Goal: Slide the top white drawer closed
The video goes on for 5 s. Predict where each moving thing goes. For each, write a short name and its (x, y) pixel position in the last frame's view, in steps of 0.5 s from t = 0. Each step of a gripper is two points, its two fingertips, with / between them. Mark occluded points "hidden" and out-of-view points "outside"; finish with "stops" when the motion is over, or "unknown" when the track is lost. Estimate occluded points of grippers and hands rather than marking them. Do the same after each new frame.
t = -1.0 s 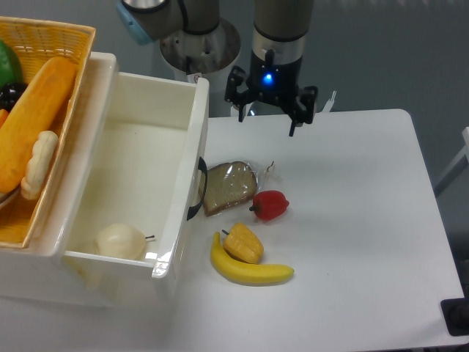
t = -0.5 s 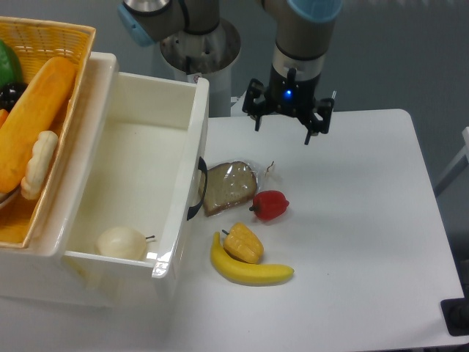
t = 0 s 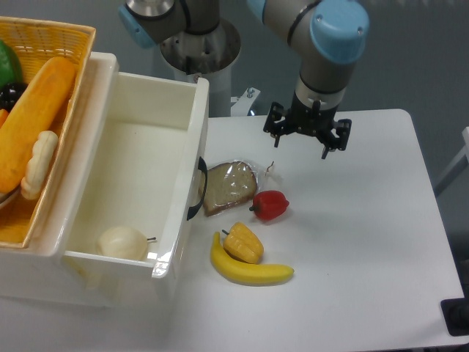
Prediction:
white drawer with black handle: (139, 178) (139, 178) (139, 178) (139, 178) (139, 178) (139, 178) (139, 178) (137, 178) (129, 176) (116, 174) (95, 172)
pale pear: (123, 244) (123, 244) (123, 244) (123, 244) (123, 244) (123, 244) (123, 244) (121, 244) (113, 242) (100, 241) hidden
gripper: (322, 155)/(279, 144) (316, 164)/(275, 154) (300, 182)/(261, 174) (284, 195)/(245, 186) (267, 207)/(229, 198) (257, 213)/(219, 204) (251, 214)/(212, 205) (248, 214)/(209, 204) (242, 215)/(203, 204) (230, 214)/(191, 202) (210, 213)/(171, 199)

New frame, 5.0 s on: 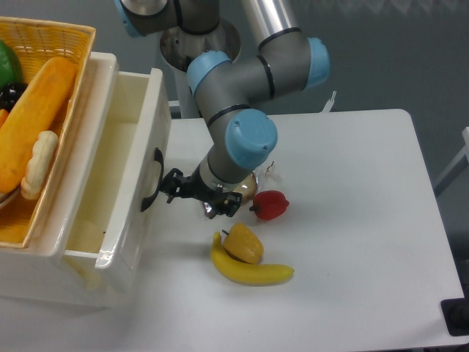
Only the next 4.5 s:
white drawer with black handle: (95, 172) (77, 169) (70, 169) (66, 168) stops
gripper: (210, 213)/(171, 199) (193, 215)/(153, 199) (186, 215)/(147, 198) (183, 214)/(144, 198) (181, 214)/(142, 197) (179, 214)/(140, 197) (205, 216)/(165, 201) (285, 207)/(243, 194) (339, 185)/(298, 165) (373, 155)/(333, 134)

